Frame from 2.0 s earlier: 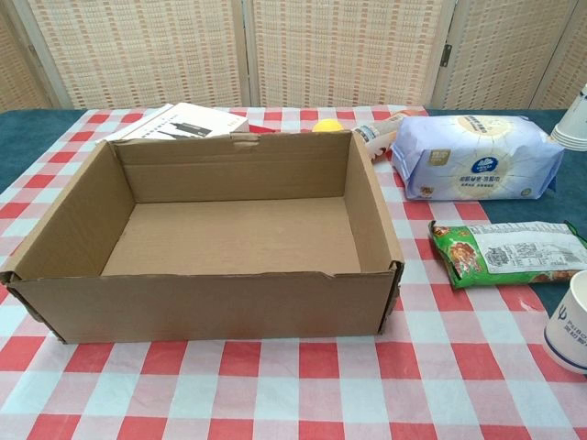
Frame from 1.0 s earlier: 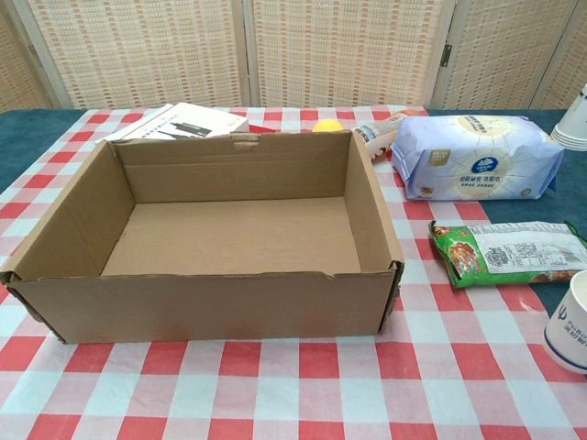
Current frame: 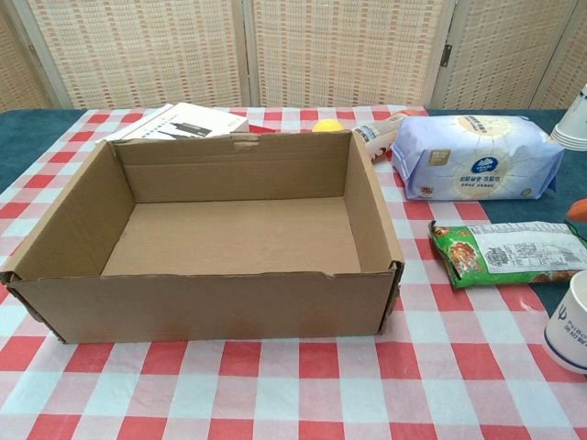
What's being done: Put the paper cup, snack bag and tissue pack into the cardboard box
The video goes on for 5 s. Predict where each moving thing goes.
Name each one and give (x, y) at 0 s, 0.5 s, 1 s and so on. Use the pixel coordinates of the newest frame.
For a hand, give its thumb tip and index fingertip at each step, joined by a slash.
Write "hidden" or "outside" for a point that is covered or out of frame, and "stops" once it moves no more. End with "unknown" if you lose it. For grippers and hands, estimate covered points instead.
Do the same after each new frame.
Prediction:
white paper cup: (578, 323) (578, 323) (578, 323) (578, 323) (581, 323) (585, 281) (489, 137) (319, 99) (227, 188) (205, 257) (201, 260)
five-fingered robot hand: (585, 302)/(567, 216) (585, 320)/(535, 241) (585, 336)/(533, 275) (585, 344)/(548, 293) (585, 344)/(562, 299) (585, 306)/(573, 256) (484, 171)/(464, 116) (303, 132)/(282, 79) (254, 157)/(211, 79) (379, 160)/(307, 43) (557, 219)/(478, 113)

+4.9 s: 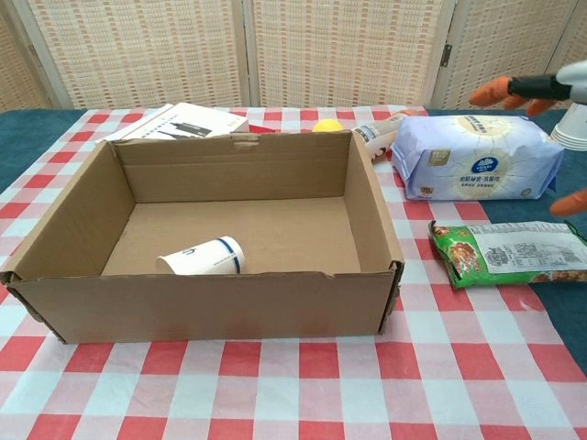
white paper cup: (202, 260) (200, 259) (200, 259) (200, 259) (200, 259) (200, 259) (200, 259) (200, 259) (199, 260) (193, 262) (172, 250)
green snack bag: (513, 254) (513, 254) (513, 254) (513, 253) (515, 253) (526, 258) (536, 238) (517, 180) (416, 84) (313, 185) (253, 248)
five-fingered robot hand: (553, 210)/(471, 101) (573, 255)/(505, 162) (559, 272)/(501, 190) (553, 279)/(499, 207) (547, 284)/(498, 223) (540, 287)/(509, 237) (533, 262)/(523, 224) (509, 208)/(511, 162) (403, 104)/(413, 37) (311, 147)/(275, 51) (308, 149)/(246, 40)

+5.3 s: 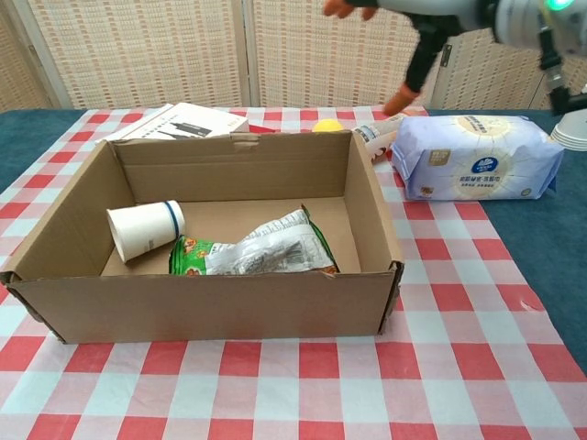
lavender tissue pack: (477, 158) (477, 158) (477, 158) (477, 158) (477, 158) (478, 159) (479, 149) (453, 97) (364, 60) (243, 95) (249, 213)
five-fingered robot hand: (386, 112)/(327, 12) (486, 119)/(438, 32) (485, 135)/(443, 60) (497, 149)/(457, 80) (498, 168)/(460, 105) (485, 180)/(453, 121) (482, 169)/(459, 114) (456, 118)/(436, 57) (375, 88)/(351, 11) (270, 132)/(234, 39) (276, 175)/(208, 72)

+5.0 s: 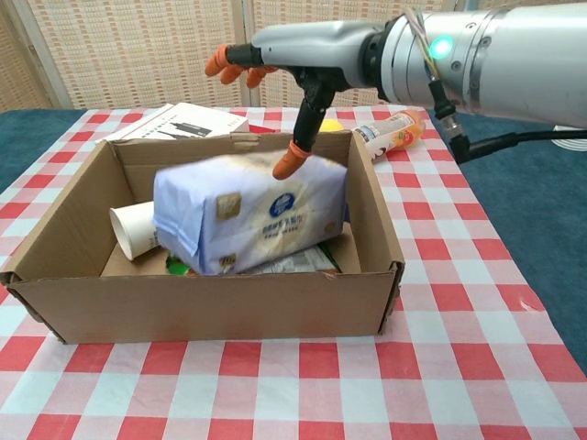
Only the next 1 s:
five-fingered robot hand: (276, 175)/(208, 72) (309, 121)/(235, 0) outside

